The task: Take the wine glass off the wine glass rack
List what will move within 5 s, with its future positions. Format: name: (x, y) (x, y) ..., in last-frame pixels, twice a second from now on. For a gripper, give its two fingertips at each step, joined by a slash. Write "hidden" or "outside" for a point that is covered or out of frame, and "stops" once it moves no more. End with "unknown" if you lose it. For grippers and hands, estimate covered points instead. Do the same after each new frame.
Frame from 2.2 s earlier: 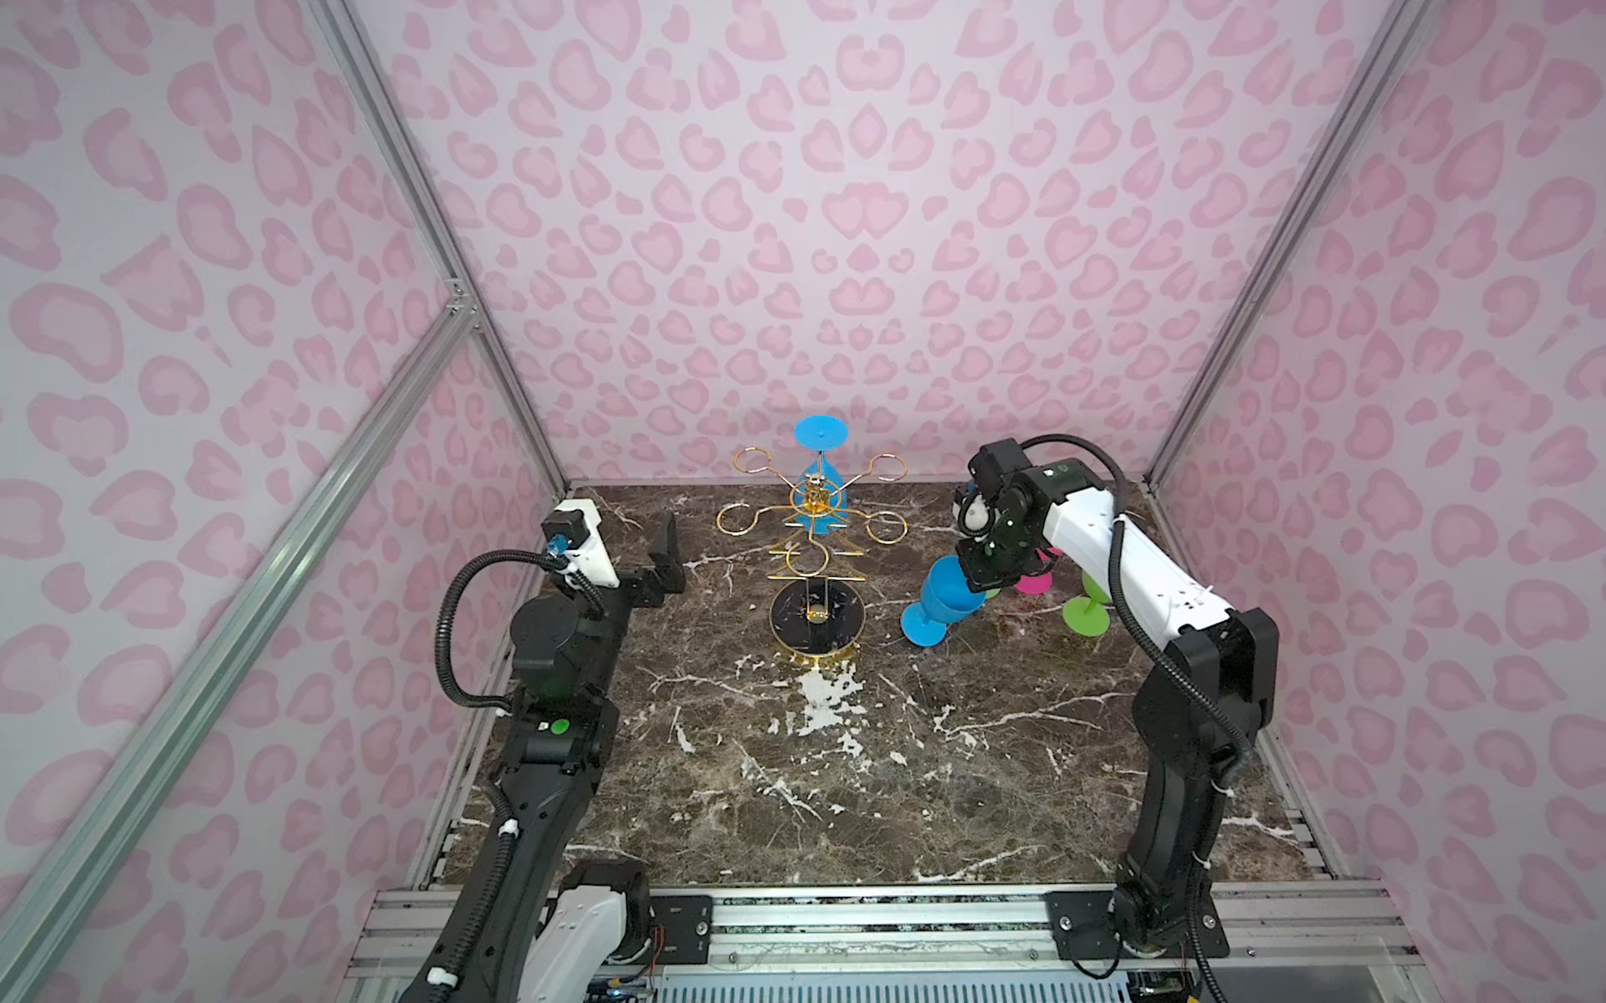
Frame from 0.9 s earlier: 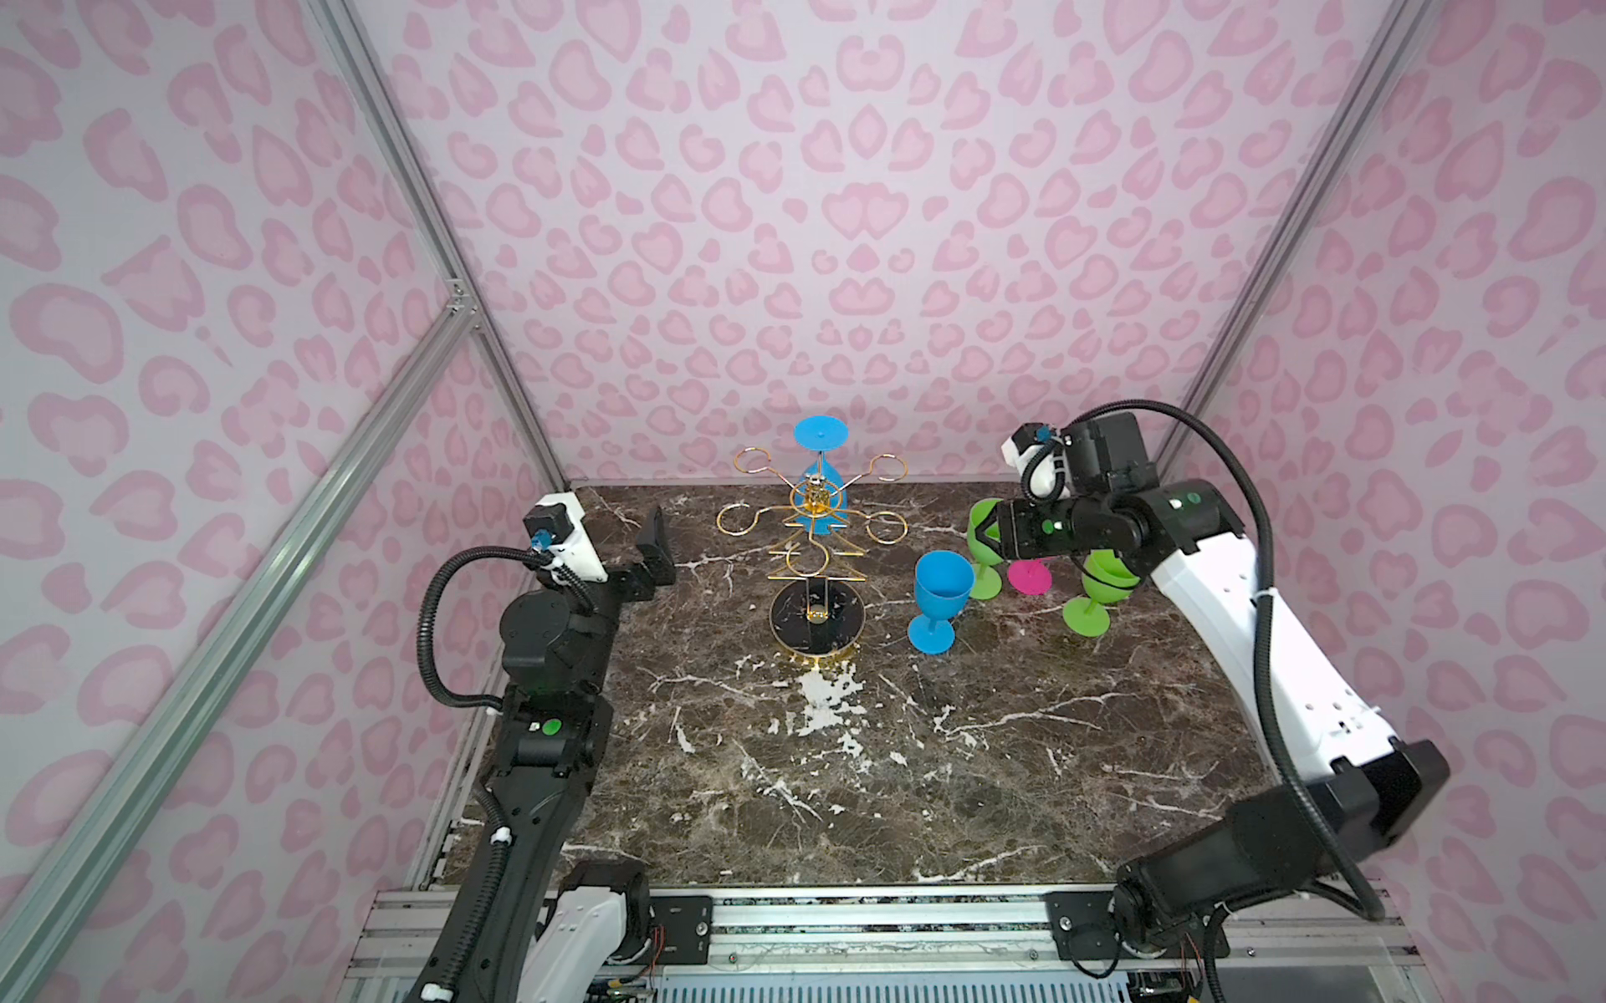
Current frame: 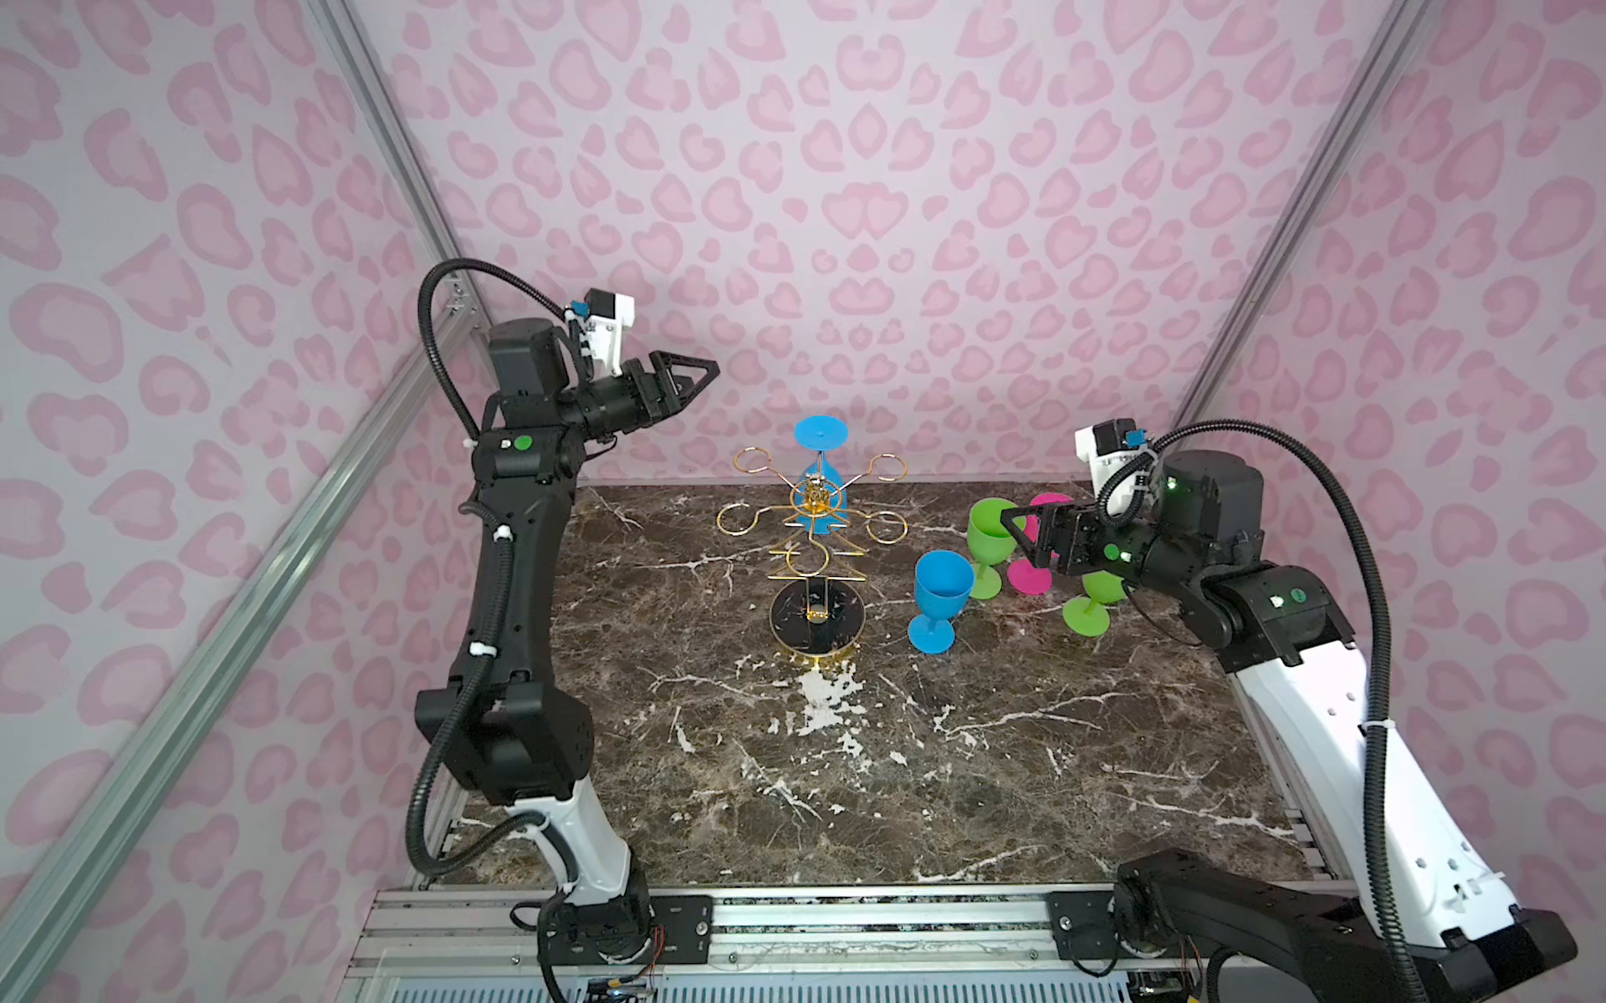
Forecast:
robot's left gripper: (694, 381)/(718, 368) (736, 405)/(760, 389) (741, 422)/(763, 406) (732, 420)/(752, 404) (704, 421)/(735, 405) (645, 434)/(694, 424) stops
robot's right gripper: (1003, 515)/(1050, 510) (1008, 536)/(1056, 530) (982, 483)/(1026, 483) (920, 428)/(950, 432) (870, 414)/(892, 416) (859, 426)/(875, 429) (848, 411)/(858, 417) (842, 415)/(850, 421) stops

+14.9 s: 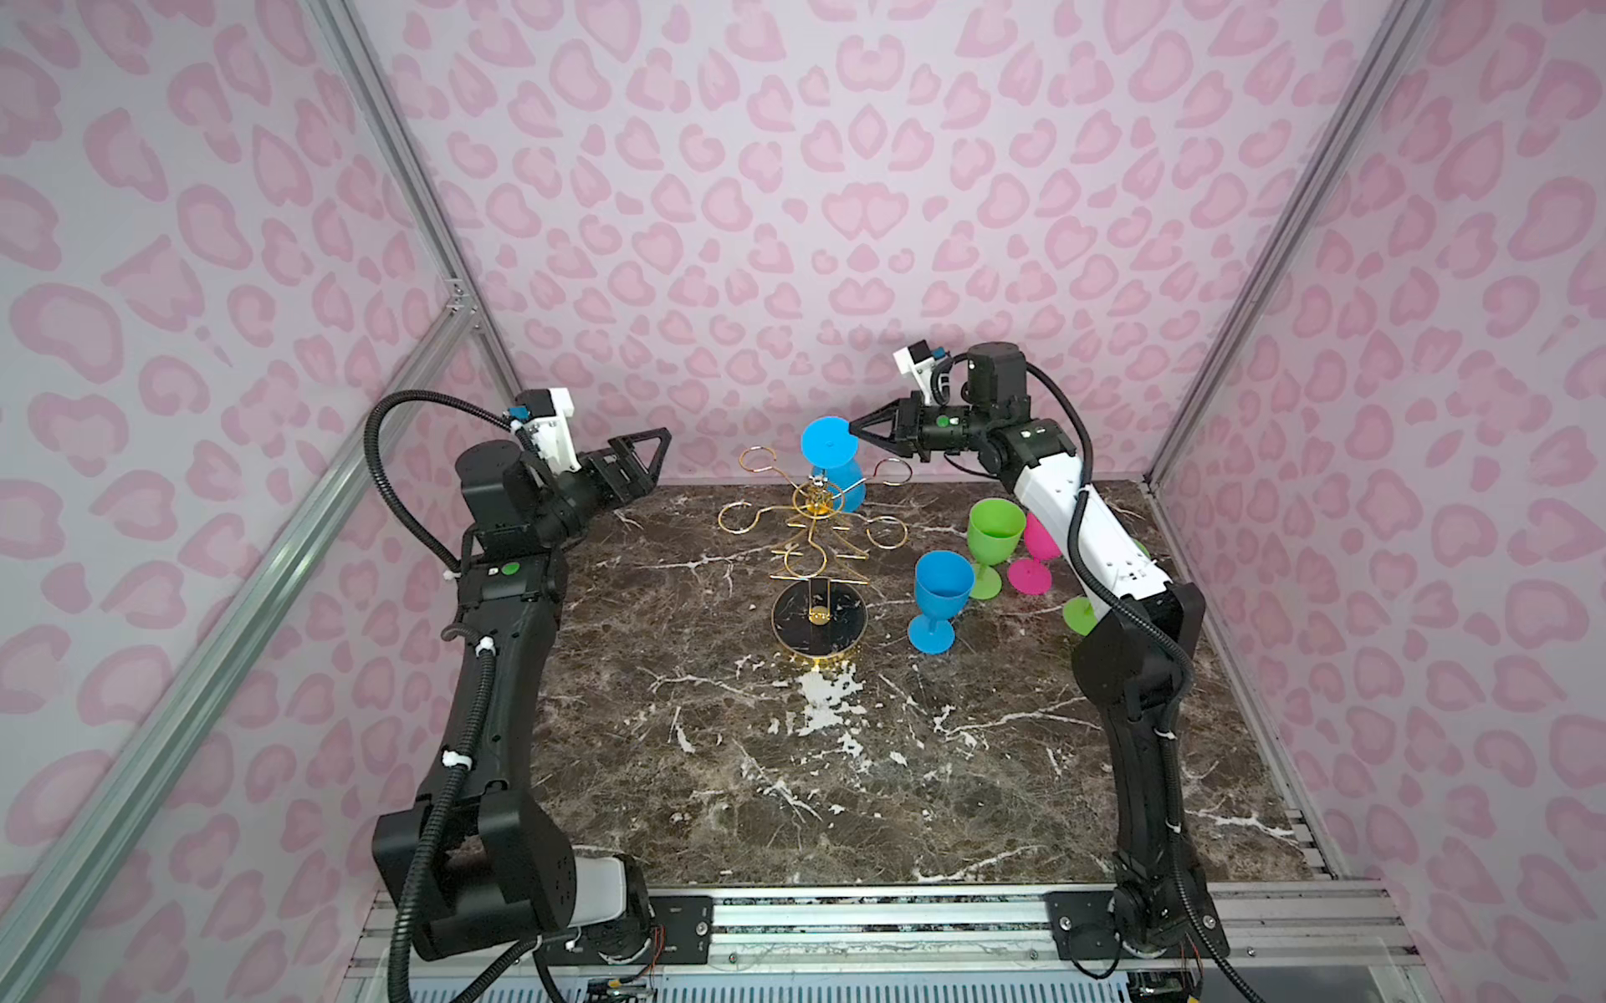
blue wine glass: (836, 466) (836, 466) (841, 471) (869, 447) (898, 421) (914, 414) (928, 411) (929, 415) (912, 431) (899, 437) (890, 424)
robot's left gripper: (626, 448)/(667, 434) (626, 448)/(667, 433) (625, 447)/(666, 433) (622, 442)/(664, 427) (642, 412)/(681, 403) (759, 417)/(788, 416) (834, 419)/(857, 422) (881, 415)/(901, 420) (901, 424)/(913, 427) (905, 416)/(906, 417) (900, 410)/(901, 410)
robot's right gripper: (848, 428)/(849, 428) (850, 427)/(850, 428) (858, 432)/(858, 433) (878, 419)/(879, 420) (921, 387)/(922, 388) (958, 362)/(959, 363) (976, 374)/(976, 374) (952, 400)/(953, 400) (935, 407)/(935, 407) (926, 409)/(927, 409) (947, 411)/(957, 408)

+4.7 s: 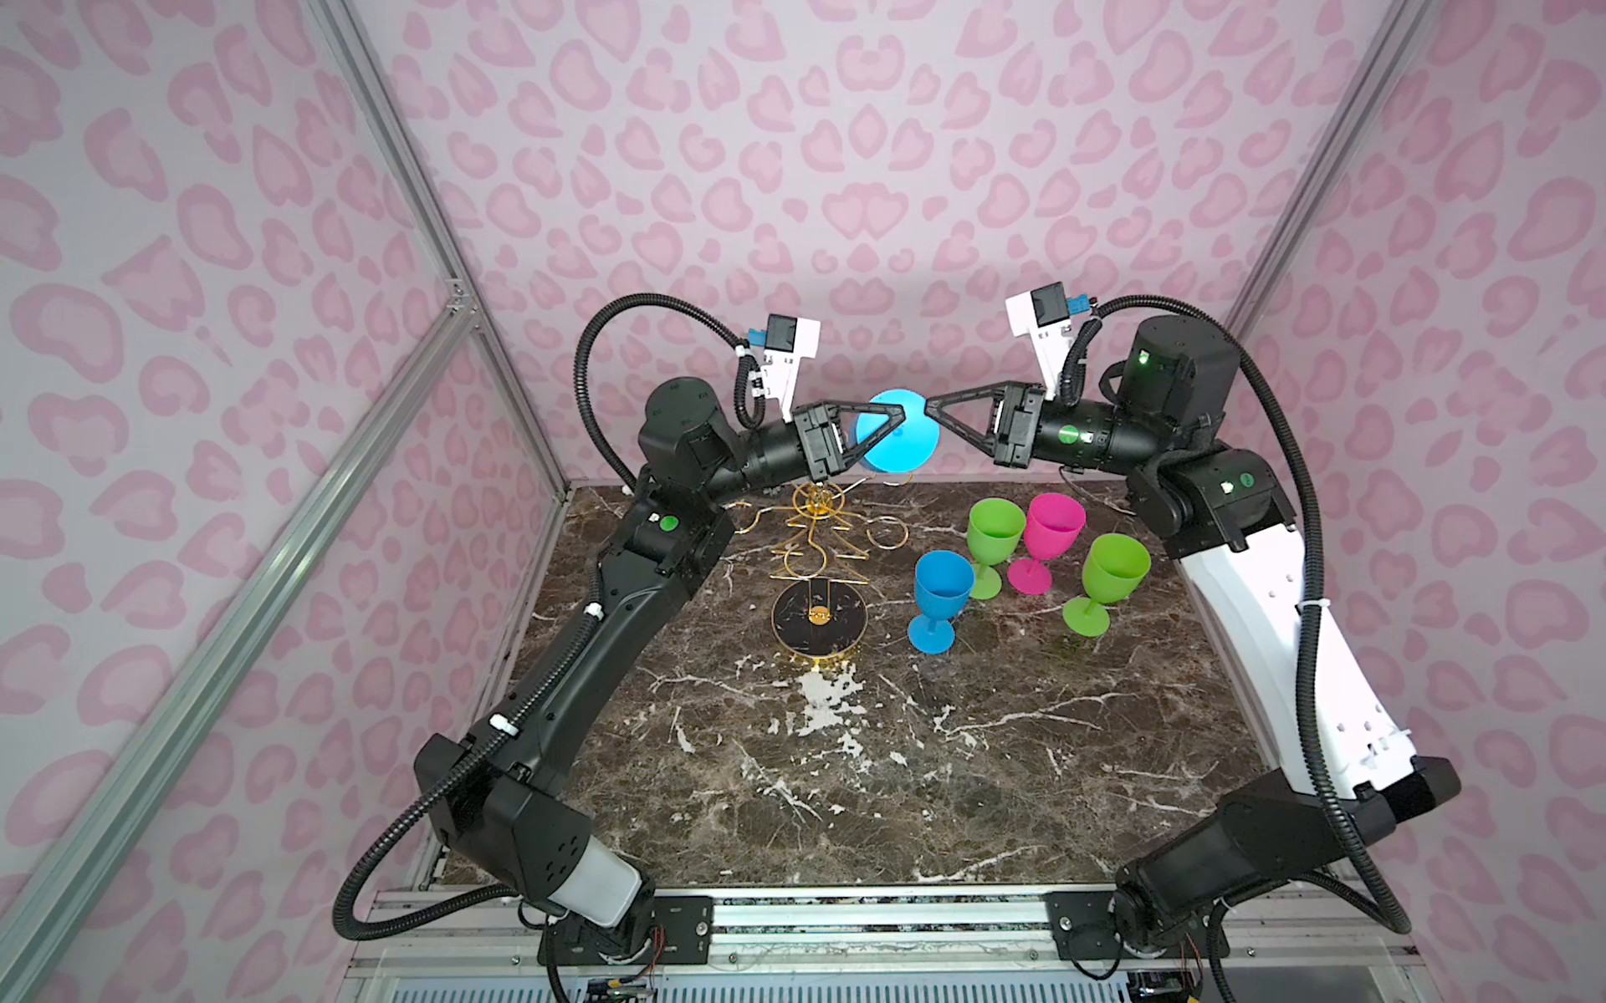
blue wine glass: (898, 434) (884, 418) (876, 416) (873, 423) (872, 425) (869, 425) (880, 420) (940, 417) (940, 474) (920, 536) (893, 553)
robot's left gripper: (903, 414)/(904, 414) (886, 395)/(888, 394) (873, 382)/(873, 381) (868, 389)/(868, 387) (866, 388)/(866, 387) (863, 387)/(862, 386) (863, 388)/(861, 381) (857, 389)/(856, 379) (823, 427)/(851, 458) (833, 459)/(858, 510) (841, 474)/(859, 515)
robot's right gripper: (928, 405)/(929, 405) (963, 458)/(991, 439) (902, 529)/(962, 470) (881, 478)/(951, 423) (847, 460)/(913, 406) (842, 454)/(898, 407) (846, 451)/(896, 409) (907, 435)/(956, 403) (929, 514)/(971, 486) (897, 566)/(934, 538) (872, 582)/(906, 555)

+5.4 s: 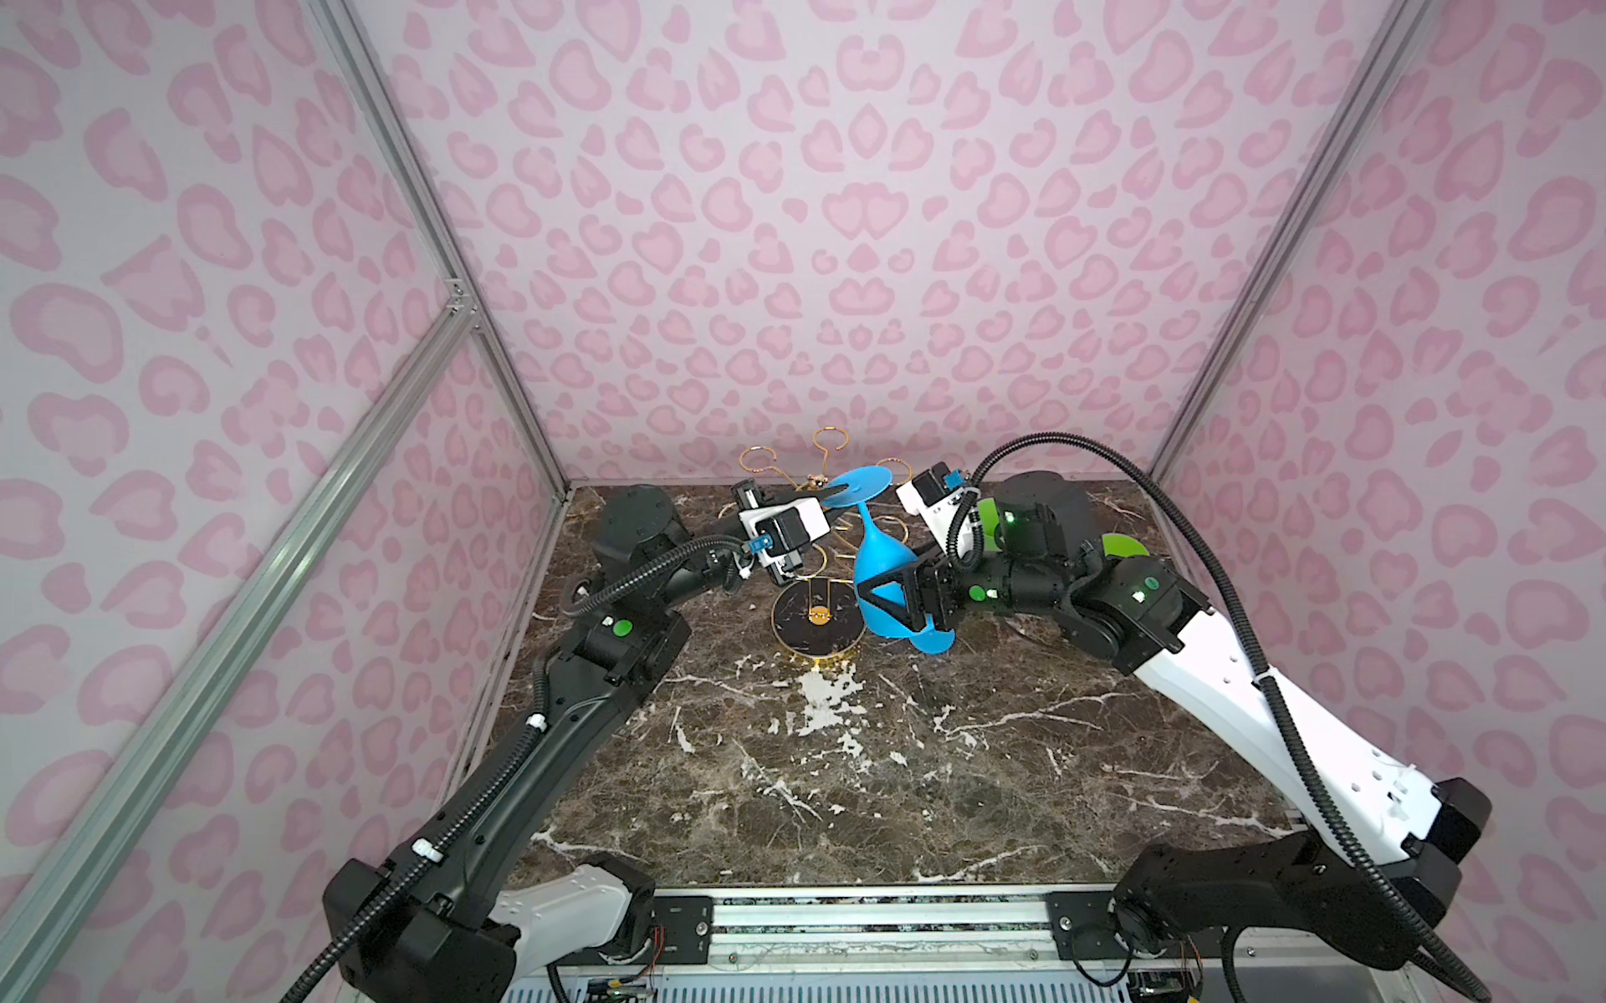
blue wine glass: (881, 559) (890, 548) (873, 528) (876, 527) (874, 528) (903, 513) (952, 522) (972, 647) (959, 698) (945, 687) (939, 690)
robot's left gripper: (847, 487)/(854, 502) (836, 487)/(838, 492) (791, 467)/(794, 470) (785, 477)/(789, 479) (784, 482)/(787, 485) (779, 481)/(783, 483) (705, 490)/(776, 519) (607, 552)/(687, 553) (589, 564)/(670, 557) stops
robot's right gripper: (861, 589)/(894, 564) (864, 585)/(899, 557) (948, 564)/(985, 528) (974, 555)/(997, 540) (923, 543)/(938, 532) (907, 527)/(909, 525) (998, 518)/(1000, 517) (1012, 665)/(1013, 664) (1000, 694)/(1002, 693) (967, 667)/(969, 666) (962, 671)/(964, 669)

